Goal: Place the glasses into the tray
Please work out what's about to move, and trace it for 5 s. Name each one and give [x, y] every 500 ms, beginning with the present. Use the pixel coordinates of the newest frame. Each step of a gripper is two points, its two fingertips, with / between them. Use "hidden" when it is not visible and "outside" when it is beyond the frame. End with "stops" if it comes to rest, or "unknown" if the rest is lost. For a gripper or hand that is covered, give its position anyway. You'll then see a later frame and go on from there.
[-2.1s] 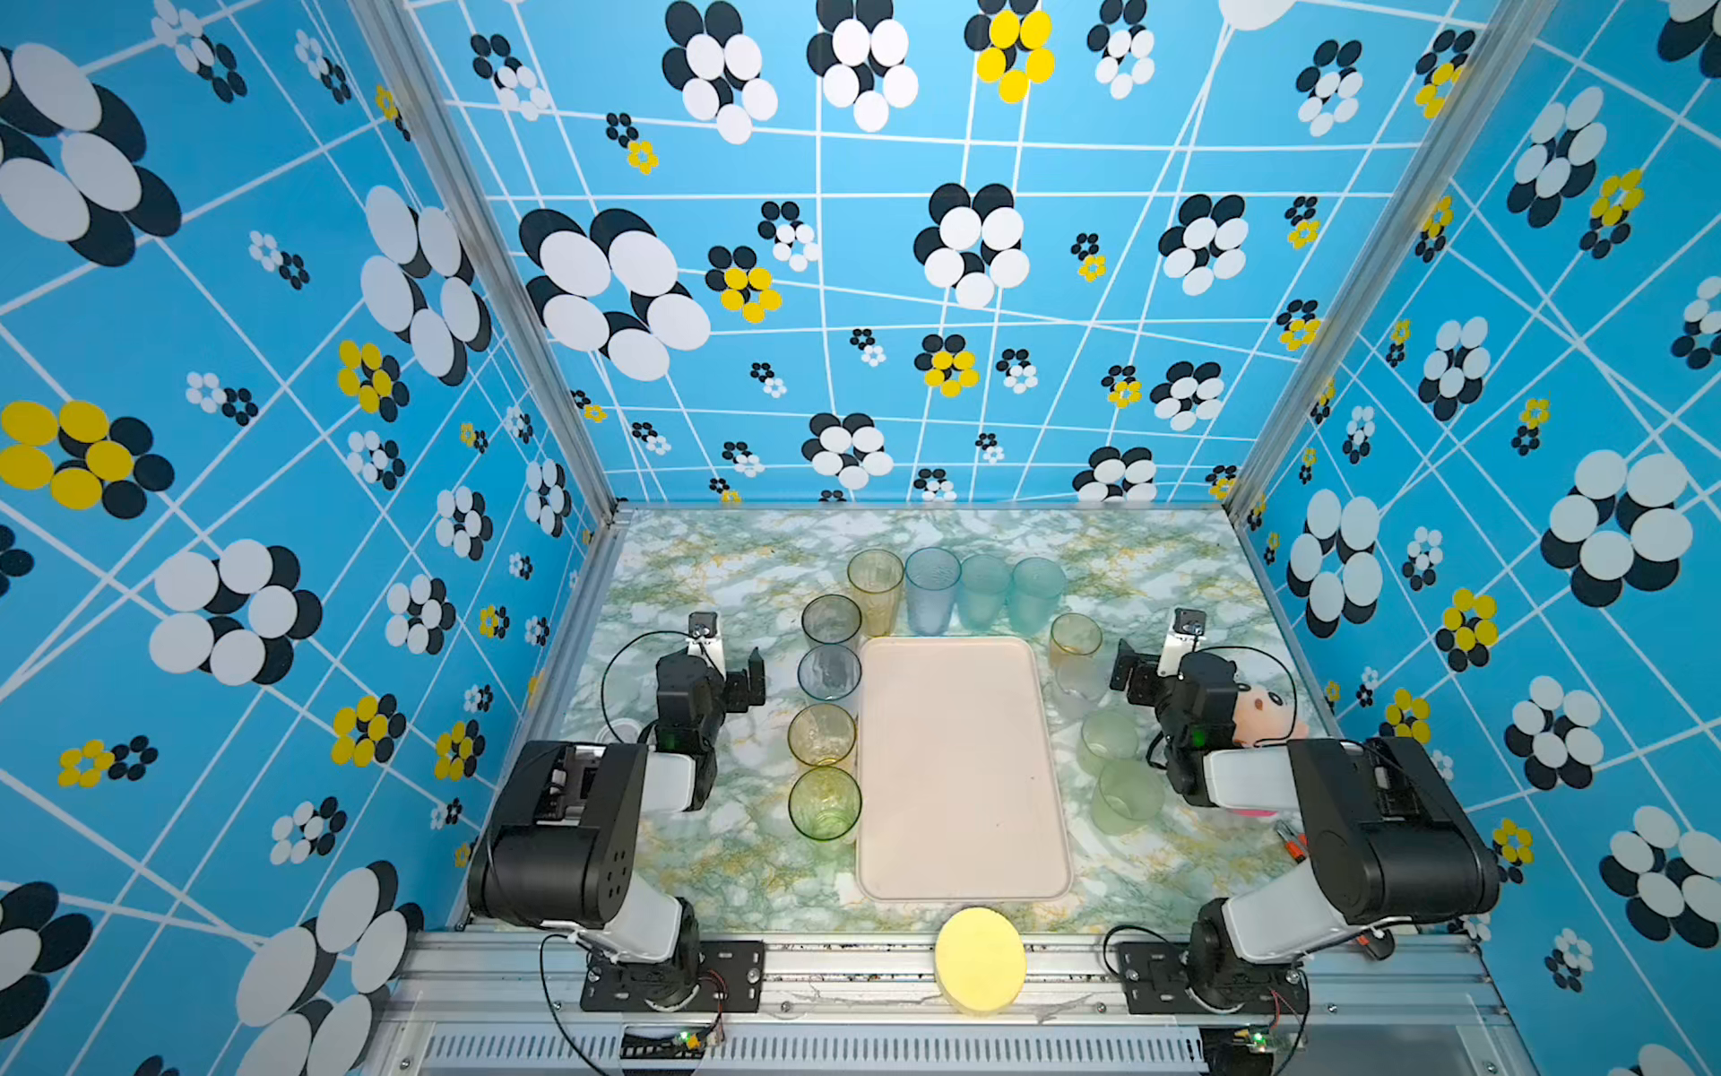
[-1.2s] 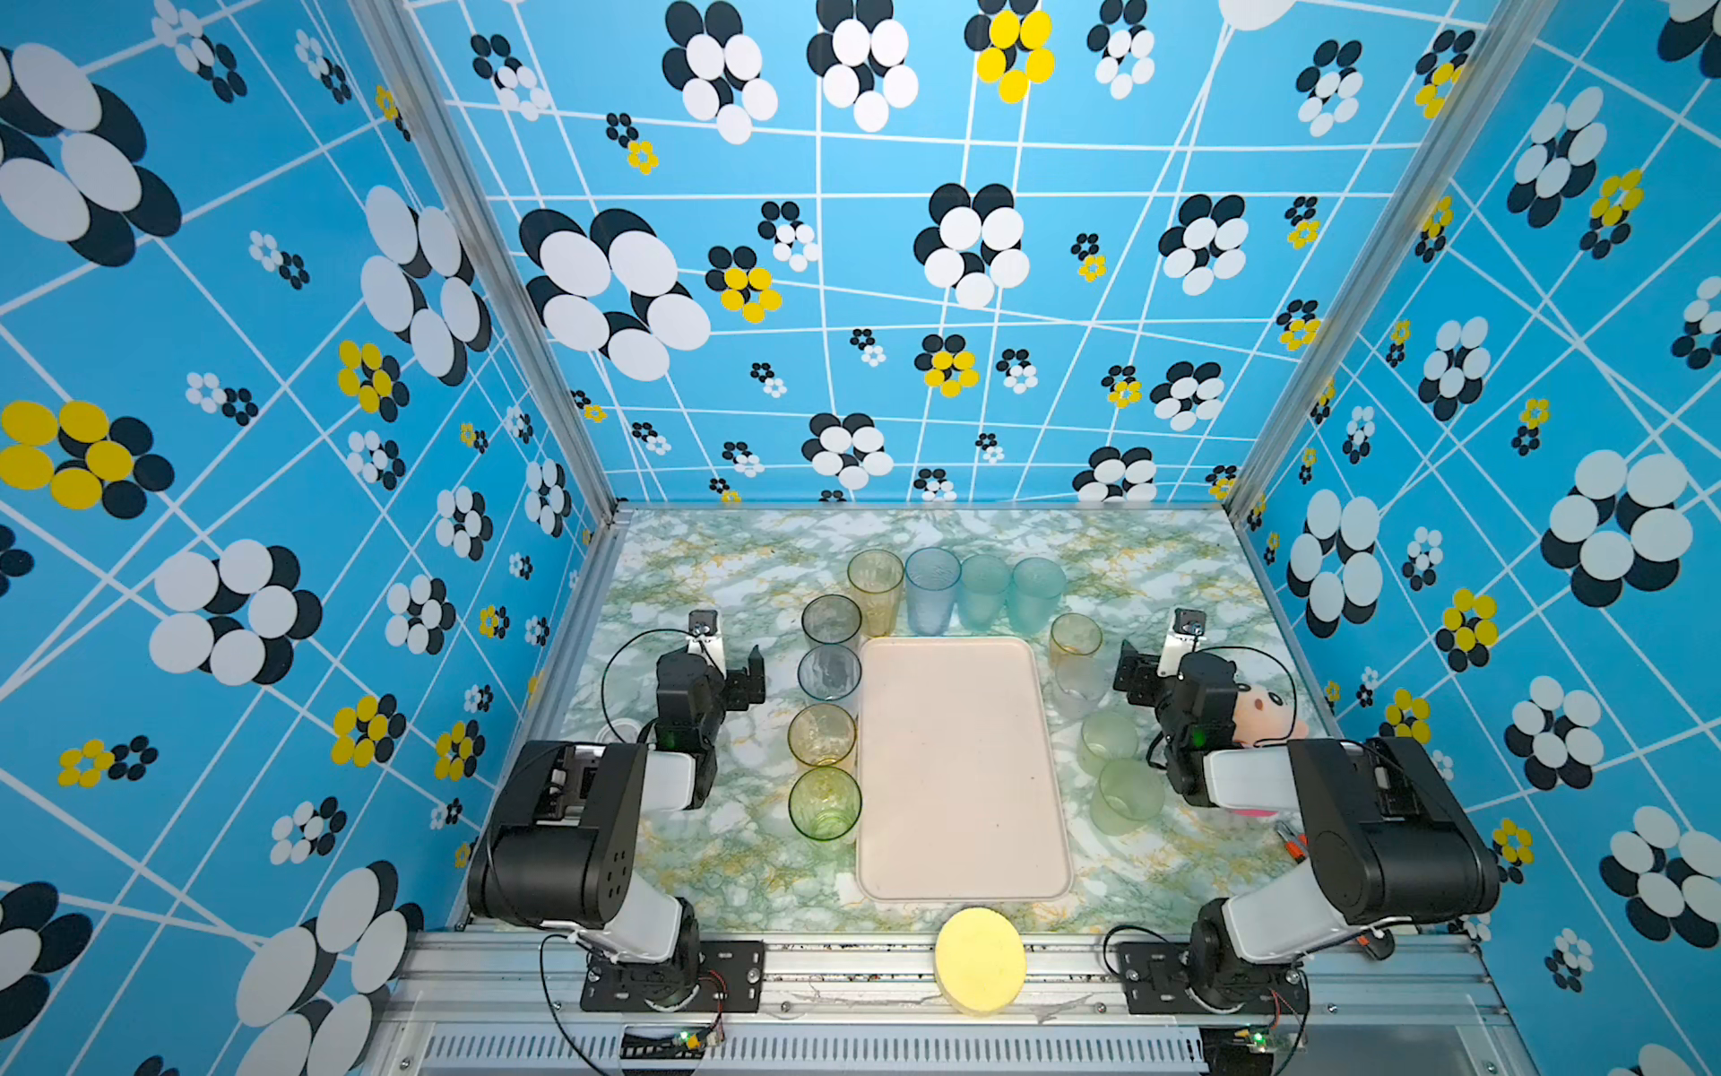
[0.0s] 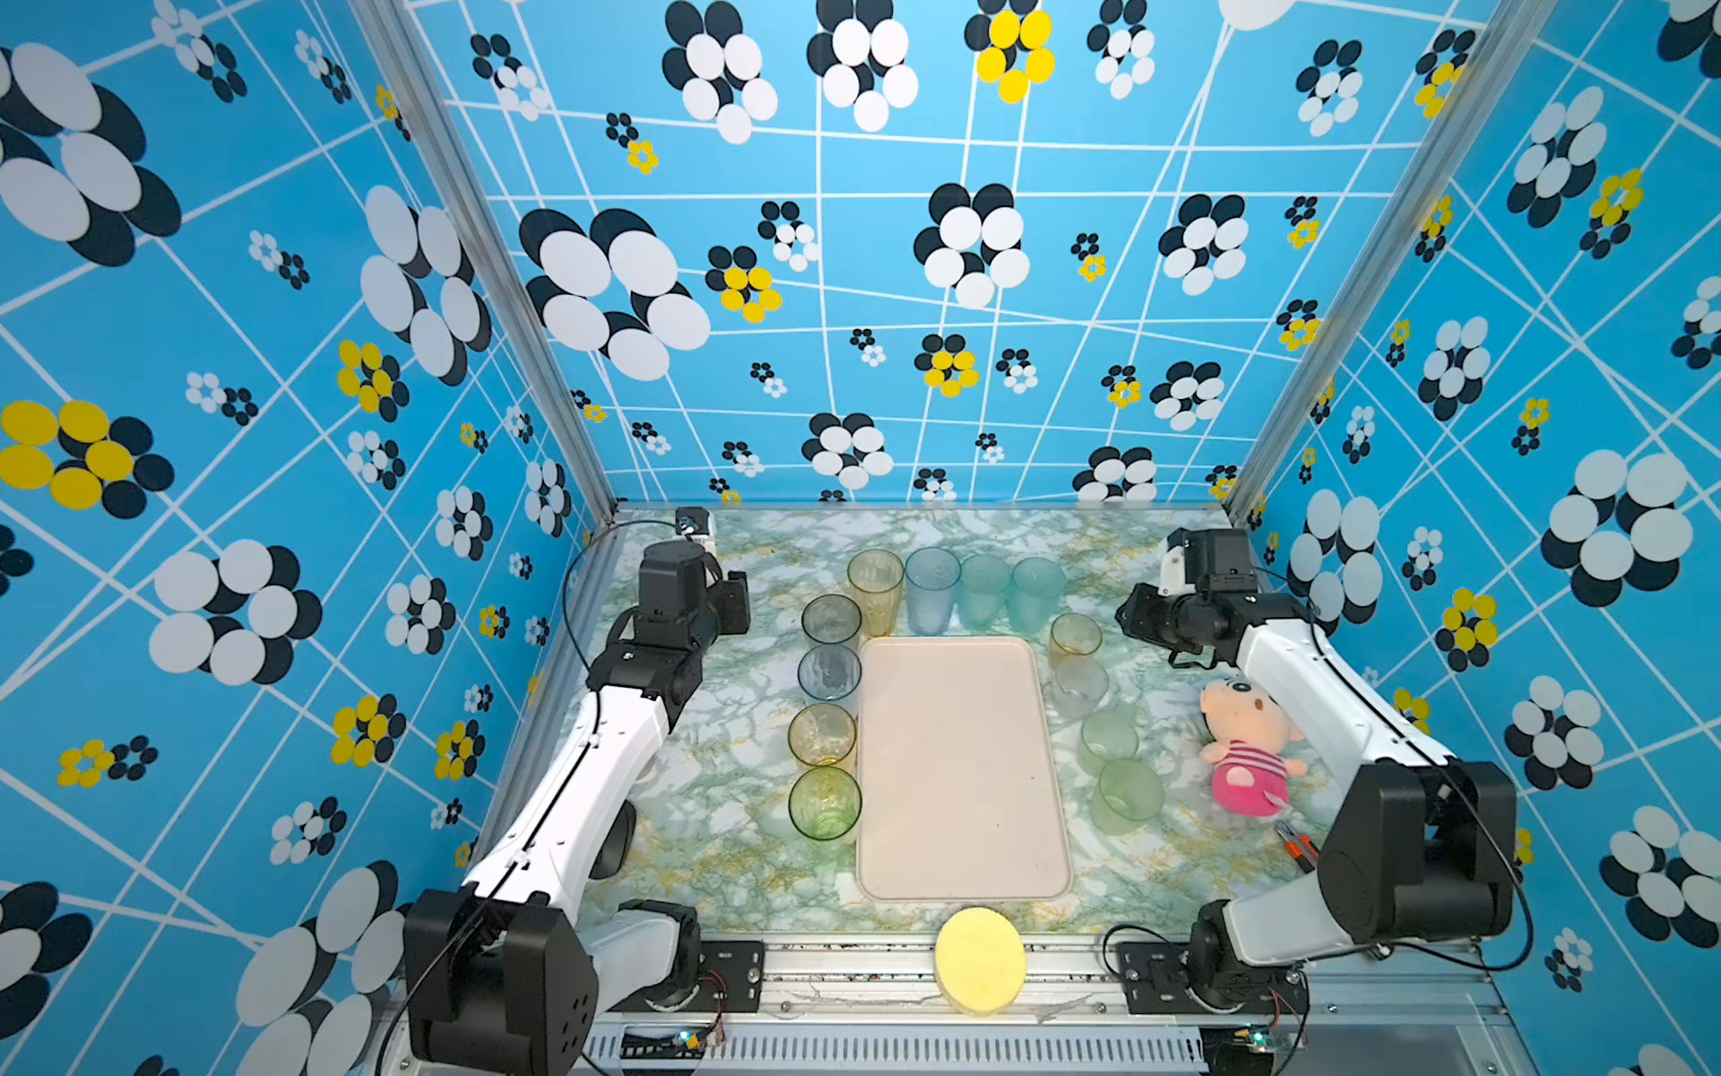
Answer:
small amber glass: [1073, 646] [1073, 646] [1073, 646] [1072, 644] [1063, 635] [999, 631] [930, 627] [895, 653] stops
robot's left gripper: [703, 579]/[742, 578] [745, 583]/[778, 586] [744, 582]/[777, 585] [744, 585]/[777, 588] [744, 585]/[774, 587] [744, 588]/[774, 591] stops
robot's right gripper: [1117, 615]/[1136, 621] [1100, 625]/[1116, 630] [1097, 632]/[1111, 636] [1094, 634]/[1102, 636] [1088, 636]/[1090, 637] [1117, 602]/[1118, 603] [953, 621]/[954, 621] [912, 641]/[913, 641] stops

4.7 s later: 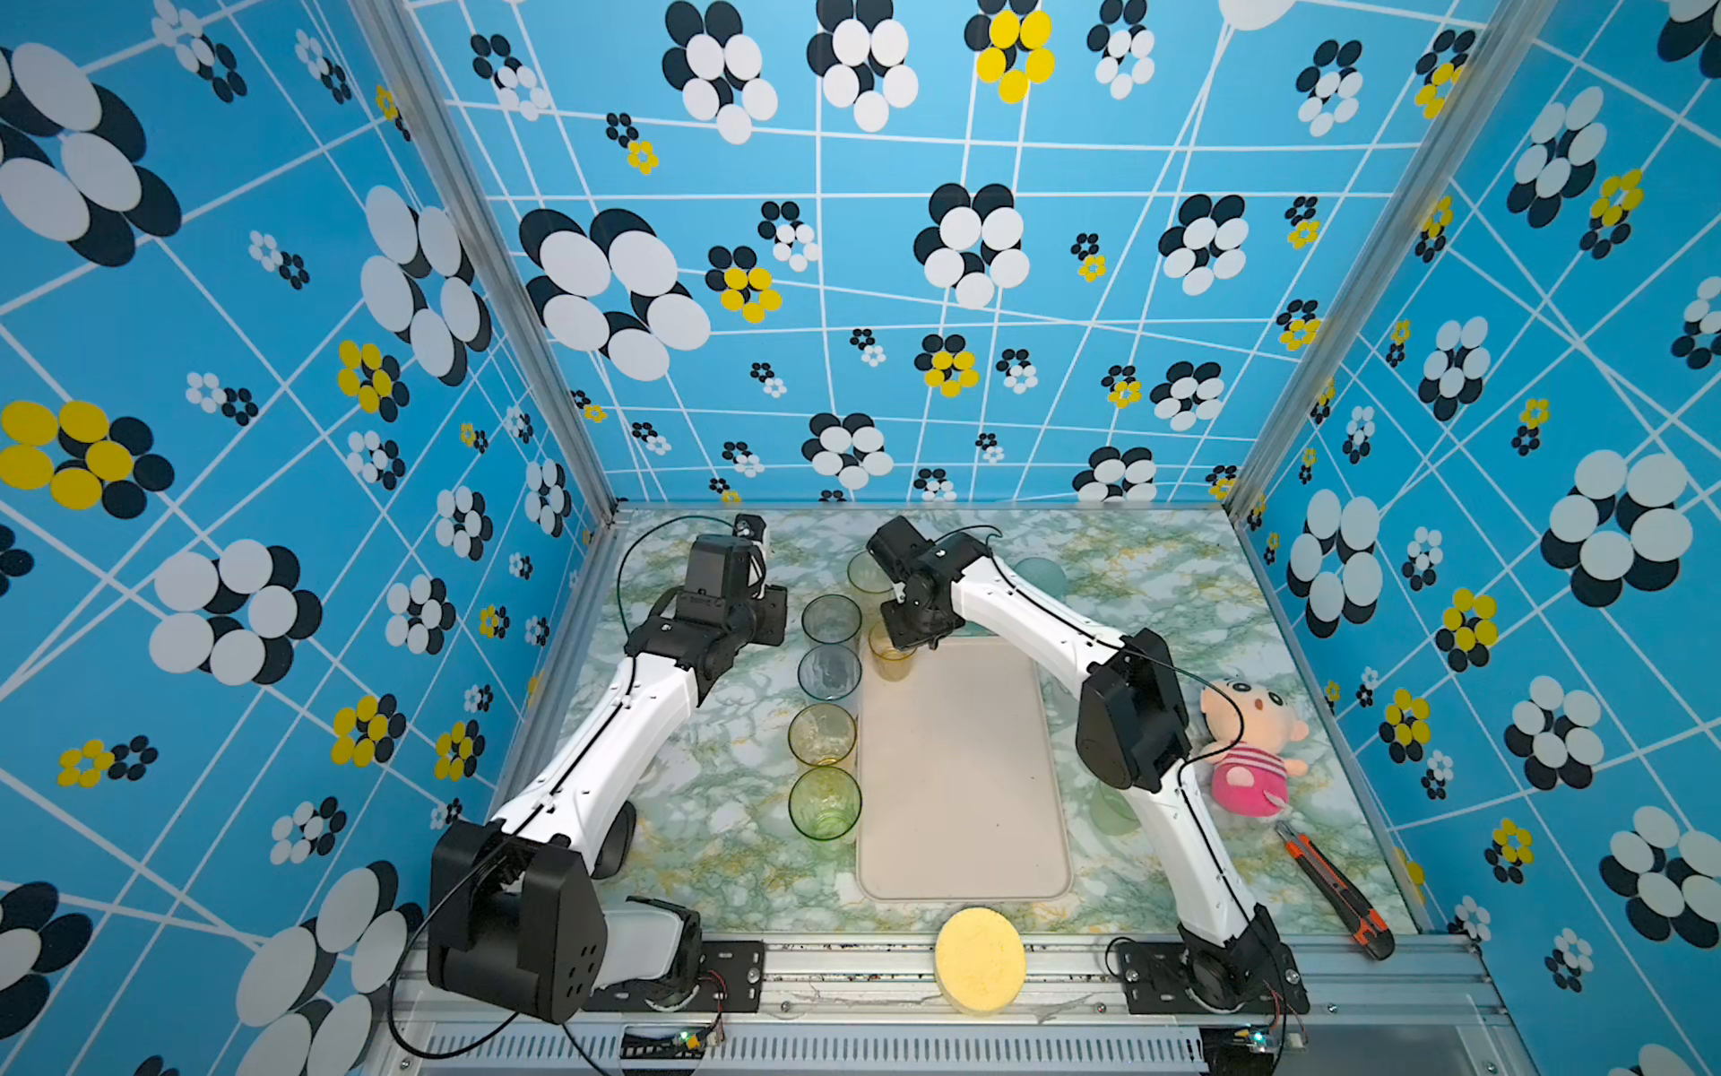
clear frosted glass: [1076, 686] [1076, 686] [1076, 686] [1076, 686] [1076, 686] [1076, 686] [1076, 686] [1076, 684] [1069, 661] [1012, 641] [956, 635]
robot's right gripper: [909, 635]/[917, 632] [907, 638]/[920, 634] [924, 617]/[943, 613] [1044, 609]/[1065, 609] [1110, 668]/[1132, 672] [1104, 669]/[1125, 673] [1104, 672]/[1118, 675] [1101, 680]/[1109, 682] [1105, 665]/[1107, 665] [1032, 621]/[1034, 621] [982, 625]/[984, 625]

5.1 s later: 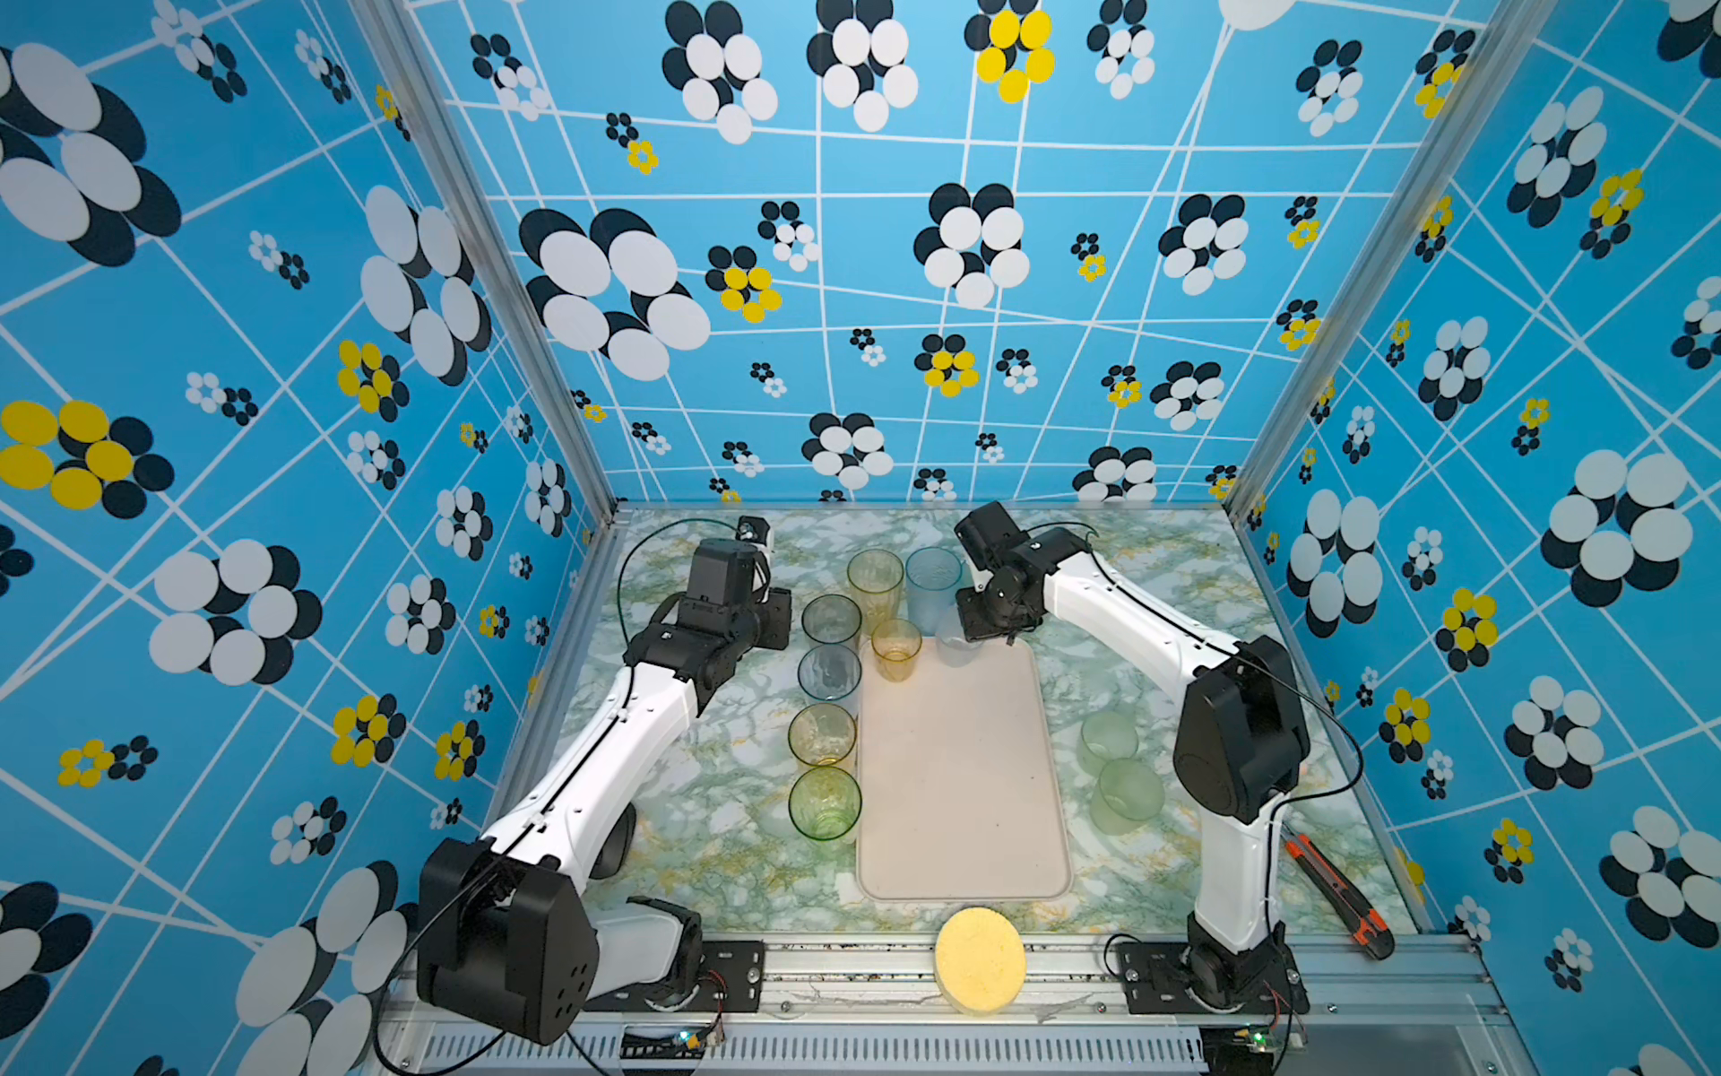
robot's left gripper: [756, 598]/[787, 602] [756, 598]/[787, 602] [757, 598]/[787, 602] [757, 599]/[787, 603] [756, 599]/[787, 603] [756, 599]/[786, 603] [763, 602]/[791, 606] [867, 602]/[893, 615] [937, 640]/[961, 657] stops
robot's right gripper: [981, 626]/[983, 626] [982, 633]/[983, 633] [981, 633]/[983, 633] [980, 637]/[984, 637] [978, 638]/[988, 635] [978, 636]/[993, 633] [1027, 630]/[1044, 629] [1132, 690]/[1152, 693] [1125, 713]/[1142, 716] [1127, 724]/[1143, 727] [1129, 732]/[1142, 734]

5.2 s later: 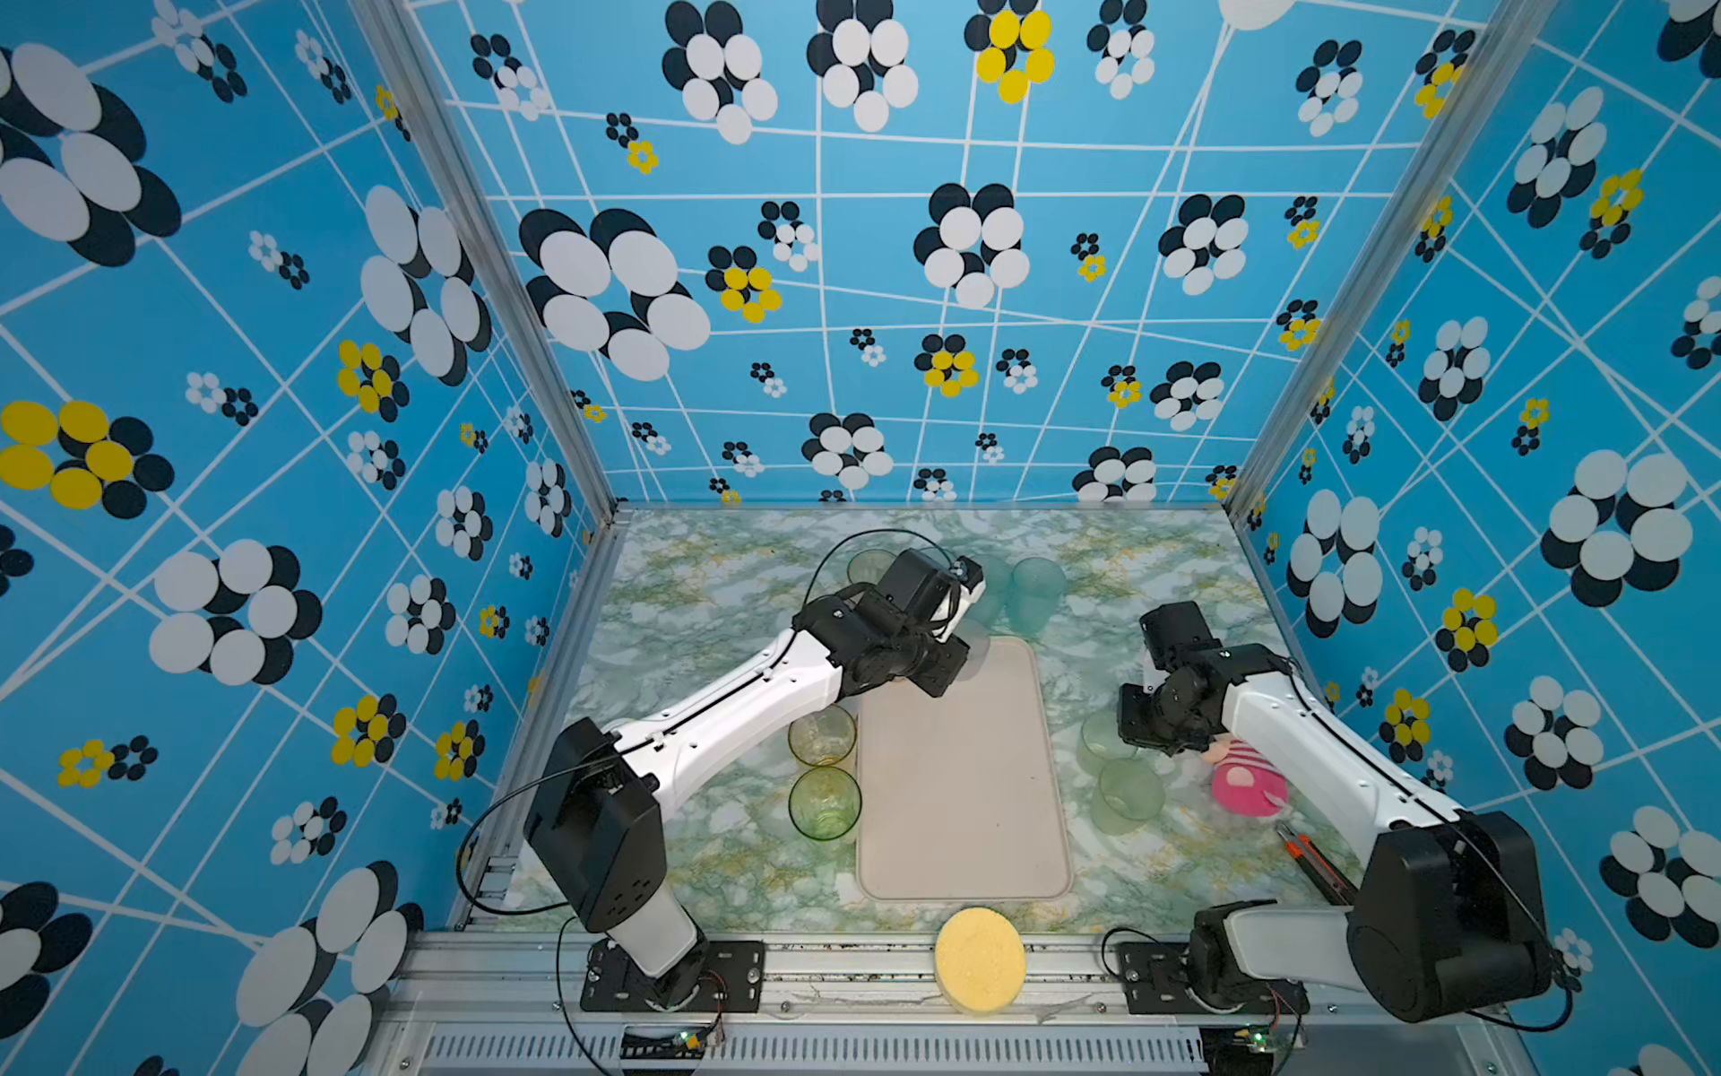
small pale green glass: [1105, 737] [1093, 714] [1080, 690] [1068, 667] [1048, 660] [1029, 654] [1014, 648] stops
robot's left gripper: [940, 646]/[963, 662] [938, 646]/[962, 662] [938, 647]/[962, 663] [934, 644]/[958, 660] [923, 644]/[946, 659] [918, 643]/[941, 657] [912, 640]/[935, 654] [911, 640]/[935, 654] [909, 640]/[933, 654] [906, 639]/[930, 654] [895, 639]/[919, 653]
robot's right gripper: [1129, 734]/[1140, 737] [1129, 735]/[1133, 736] [1128, 716]/[1130, 716] [1093, 664]/[1094, 664] [1058, 645]/[1060, 645] [1047, 640]/[1048, 640] [1035, 635]/[1037, 635] [1029, 635]/[1031, 634] [1034, 638]/[1036, 638] [1027, 639]/[1042, 638] [1045, 637]/[1071, 636]

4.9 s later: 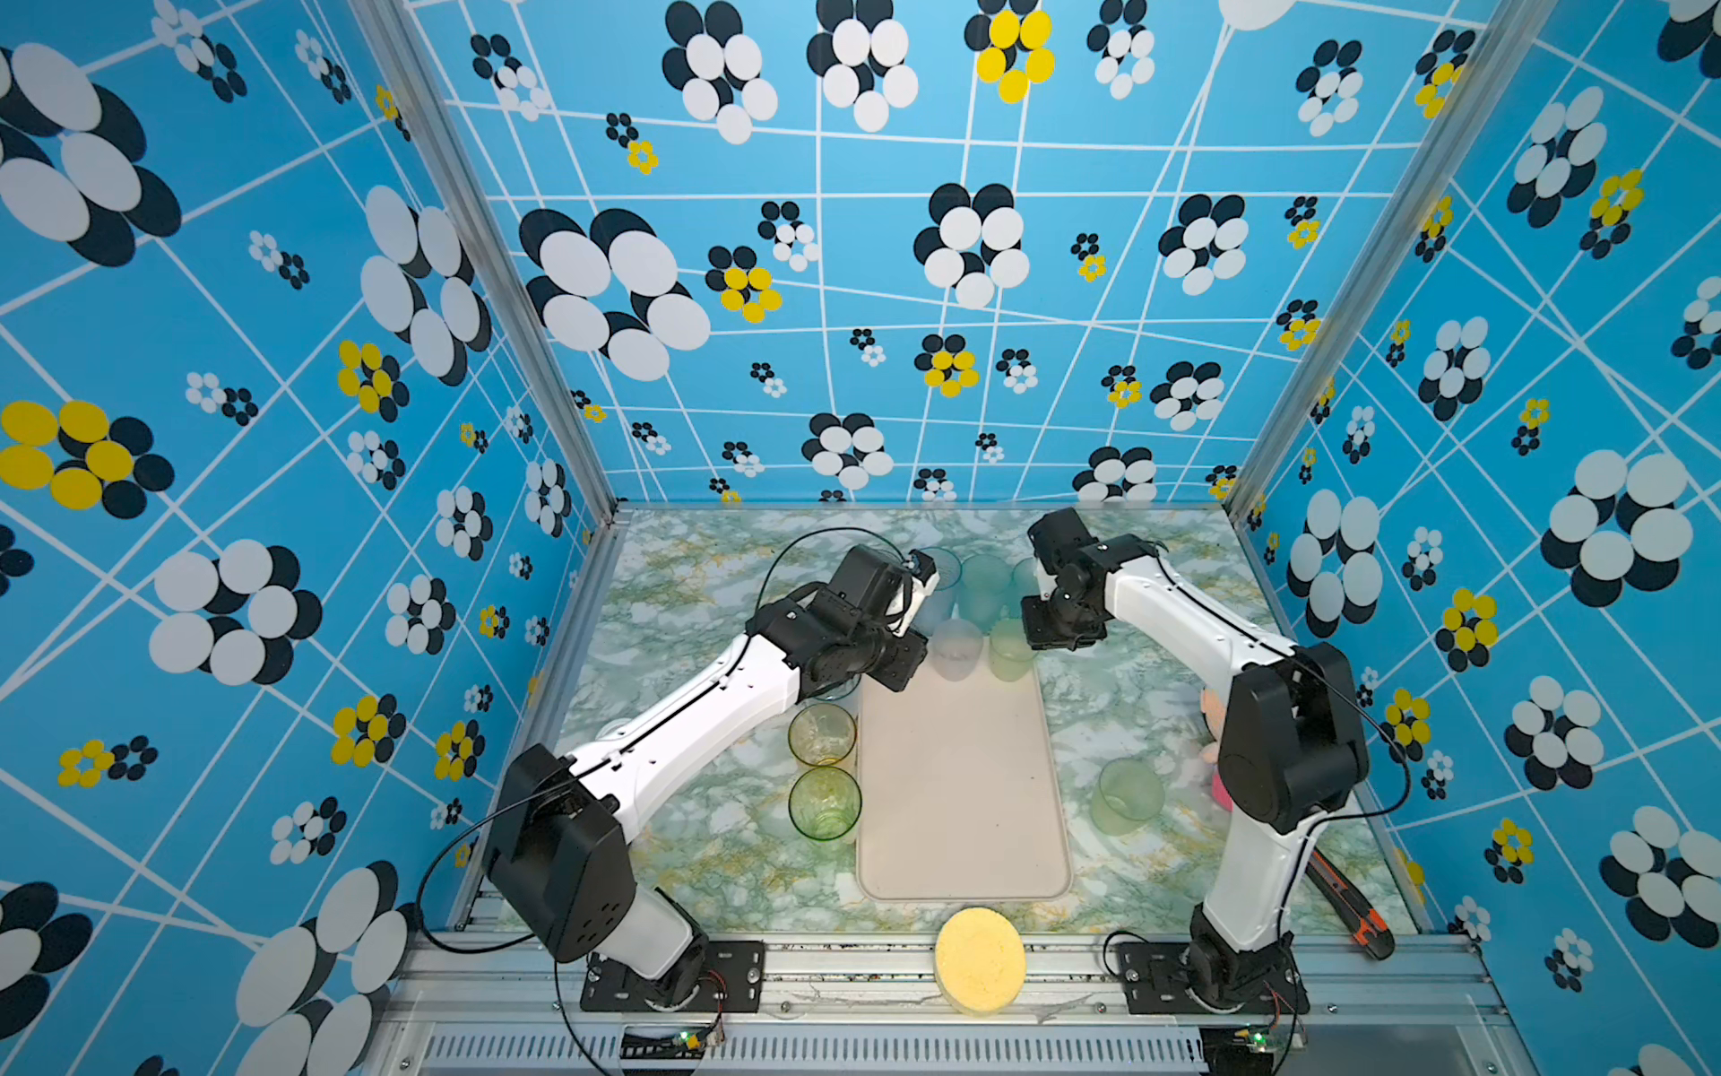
frosted pale green glass: [1127, 794] [1127, 794] [1127, 794] [1127, 794] [1127, 794] [1127, 794] [1127, 794] [1123, 787] [1113, 771] [1079, 748] [964, 707]
robot's left gripper: [900, 641]/[924, 655] [954, 684]/[972, 701] [1062, 738]/[1076, 755] [1112, 748]/[1126, 764] [1115, 758]/[1130, 777] [1104, 759]/[1118, 778] [1105, 768]/[1113, 779] [1107, 765]/[1108, 767] [1101, 759]/[1101, 761] [1070, 714]/[1071, 715] [937, 682]/[938, 683]
robot's right gripper: [1032, 640]/[1057, 639] [1114, 649]/[1145, 656] [1163, 667]/[1192, 681] [1171, 671]/[1200, 685] [1178, 668]/[1208, 683] [1176, 668]/[1206, 683] [1175, 672]/[1204, 686] [1175, 669]/[1204, 684] [1175, 670]/[1204, 684] [1174, 670]/[1203, 683] [1148, 673]/[1177, 684]

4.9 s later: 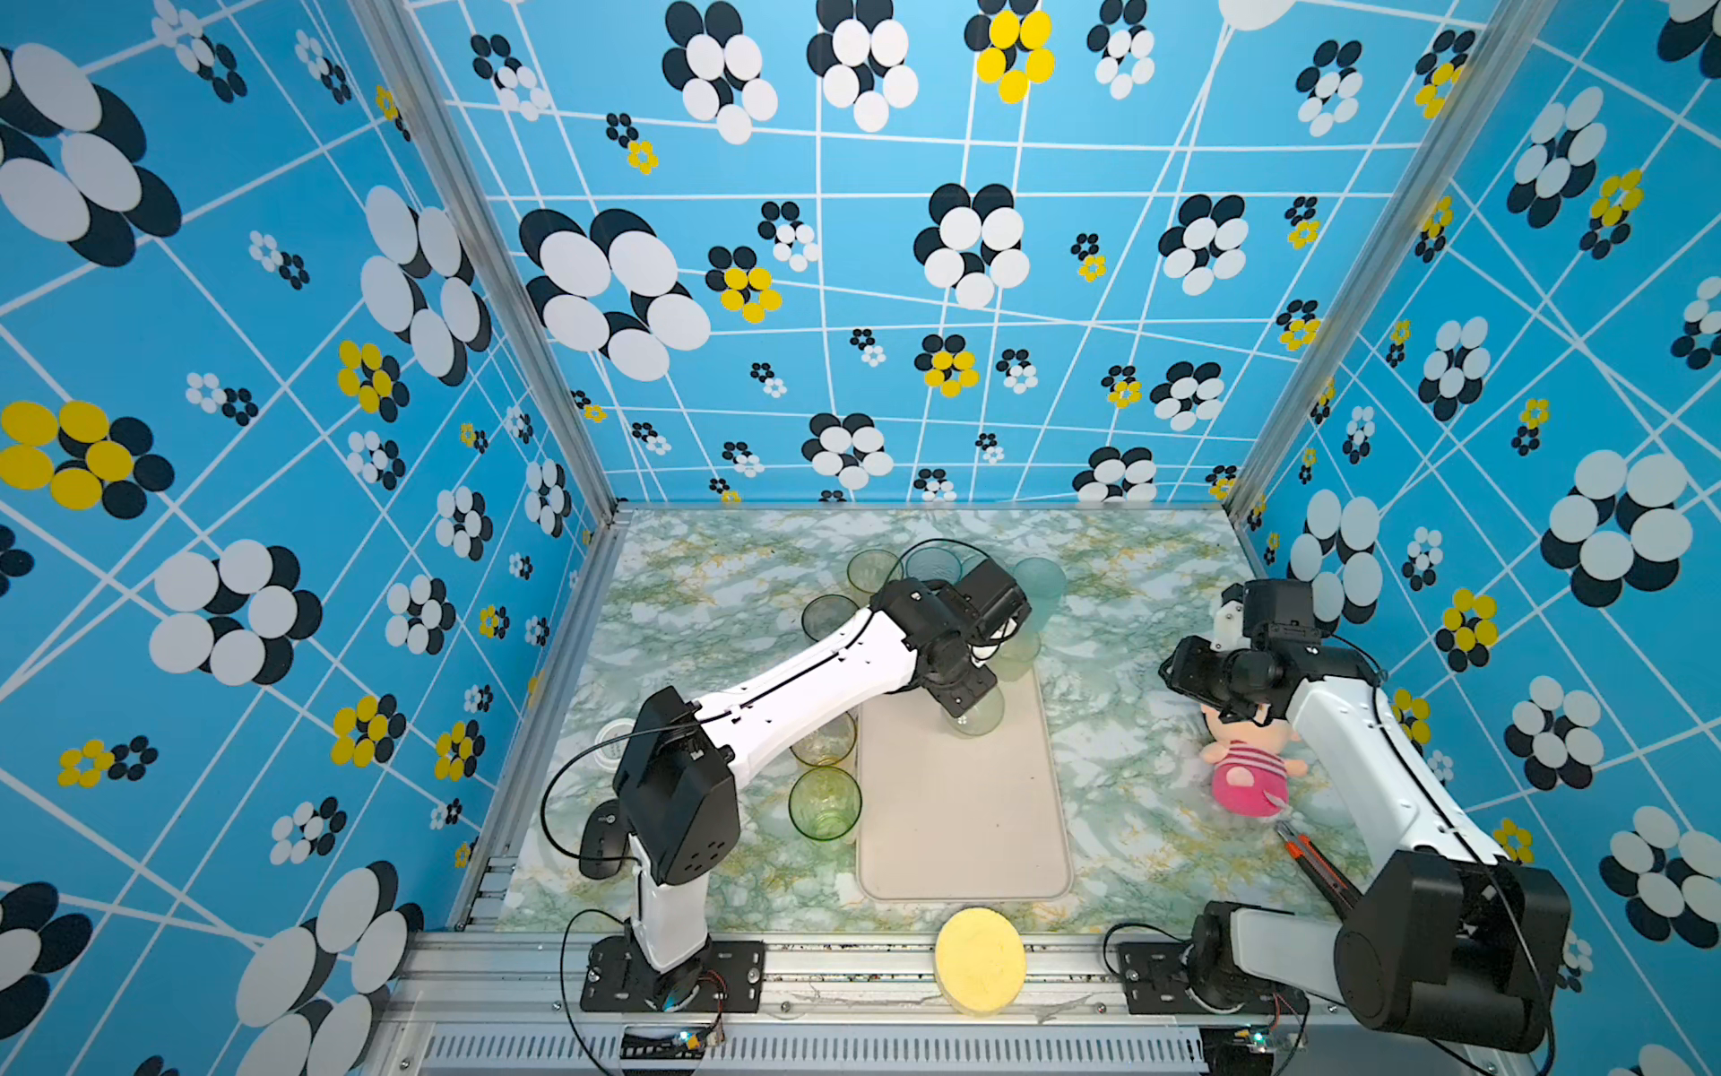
frosted pale green glass: [973, 707] [925, 707] [916, 705] [910, 701] stops
robot's left gripper: [956, 682]/[957, 683] [910, 686]/[910, 686] [900, 682]/[900, 683] [893, 675]/[894, 676] [884, 672]/[887, 674] [882, 670]/[889, 675] [888, 658]/[896, 665] [907, 624]/[915, 630] [783, 578]/[794, 581] [750, 597]/[760, 597] [749, 598]/[761, 598]
robot's right gripper: [1160, 670]/[1189, 682] [1121, 671]/[1150, 678] [1092, 673]/[1121, 677] [1047, 678]/[1075, 677] [1039, 680]/[1067, 679] [1039, 679]/[1068, 678] [1040, 679]/[1068, 678] [1040, 668]/[1068, 667] [1062, 601]/[1082, 602] [1076, 588]/[1098, 592] [1067, 563]/[1085, 567]

